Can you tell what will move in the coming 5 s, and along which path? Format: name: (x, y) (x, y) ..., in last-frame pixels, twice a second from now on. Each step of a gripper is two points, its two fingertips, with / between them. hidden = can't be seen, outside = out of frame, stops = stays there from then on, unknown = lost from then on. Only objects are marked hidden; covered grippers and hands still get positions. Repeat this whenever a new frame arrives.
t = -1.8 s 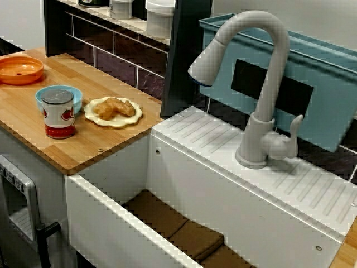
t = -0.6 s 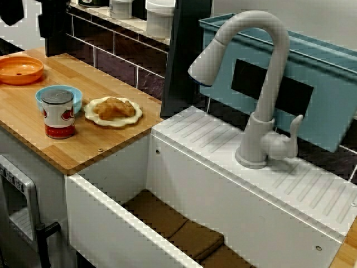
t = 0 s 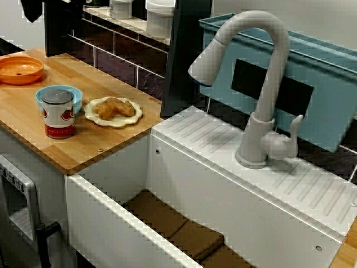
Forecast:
black robot gripper: (34, 20)/(66, 32) (35, 38)/(62, 54) (32, 51)/(58, 68) (12, 94)/(39, 113) (2, 130)/(12, 150) (0, 138)/(2, 159) (0, 134)/(3, 155) (0, 142)/(7, 163) (0, 154)/(13, 176) (18, 147)/(35, 157) (30, 140)/(44, 146)

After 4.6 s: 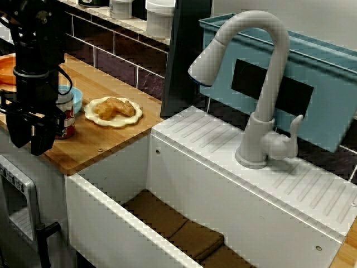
red and white tomato can: (59, 114) (62, 112) (65, 111) (67, 109) (70, 105) (73, 101) (75, 99) (75, 99) (75, 99) (77, 101) (81, 109)
light blue bowl: (59, 100) (60, 100) (61, 99) (61, 98) (61, 95) (61, 93) stops
black robot gripper: (21, 145)/(39, 153) (32, 139)/(45, 145) (43, 132)/(52, 136) (49, 125)/(54, 128) (35, 116)/(40, 118) (21, 106)/(26, 108) (10, 92)/(15, 94) (31, 87)/(36, 88) (48, 87)/(53, 88) (57, 91)/(62, 92) (61, 98)/(66, 99)

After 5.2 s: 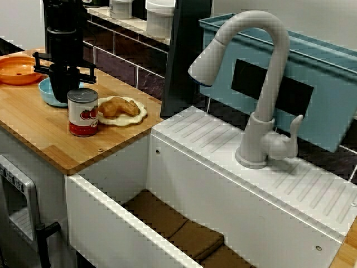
red and white tomato can: (83, 112) (86, 115) (88, 117) (97, 121) stops
black robot gripper: (62, 100)/(67, 102) (60, 107)/(65, 108) (58, 113)/(63, 114) (62, 120)/(67, 121) (40, 104)/(51, 107) (7, 113)/(24, 123) (23, 134)/(45, 151) (54, 151)/(79, 173) (94, 152)/(119, 175) (125, 154)/(146, 171) (130, 144)/(139, 150)

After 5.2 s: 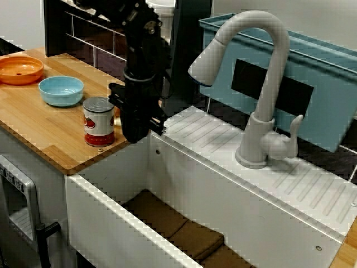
red and white tomato can: (99, 122) (90, 118) (74, 111) (55, 103) (36, 95) (17, 87) (5, 81) stops
black robot gripper: (130, 139)/(135, 142) (109, 134)/(114, 136) (89, 121)/(94, 123) (69, 111)/(74, 113) (47, 103)/(52, 105) (26, 95)/(31, 96) (13, 88)/(21, 90) (12, 82)/(27, 85) (31, 81)/(48, 88) (51, 78)/(67, 91) (57, 77)/(65, 90)

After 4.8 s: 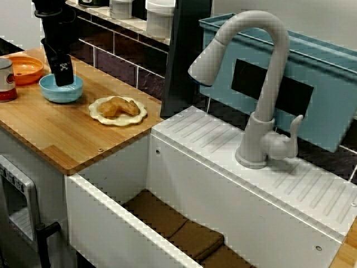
light blue bowl: (61, 88) (61, 88) (60, 89) (55, 92) (51, 95) (49, 107) (51, 120) (56, 125) (59, 124) (61, 124) (62, 123)
black robot gripper: (57, 73)/(65, 85) (57, 83)/(65, 97) (57, 92)/(65, 106) (56, 98)/(62, 108) (56, 104)/(59, 109) (53, 118)/(56, 124) (55, 132)/(58, 138) (53, 131)/(60, 138) (44, 119)/(56, 128) (35, 108)/(52, 119) (25, 101)/(44, 112)

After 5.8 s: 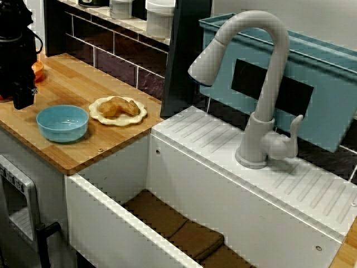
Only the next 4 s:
light blue bowl: (62, 123) (70, 128) (78, 132) (86, 136) (92, 140) stops
black robot gripper: (4, 97)/(23, 107) (25, 108)/(39, 115) (45, 119)/(54, 124) (61, 127)/(67, 130) (60, 126)/(68, 130) (41, 97)/(61, 107) (39, 83)/(61, 95) (44, 92)/(67, 107) (60, 105)/(84, 119)

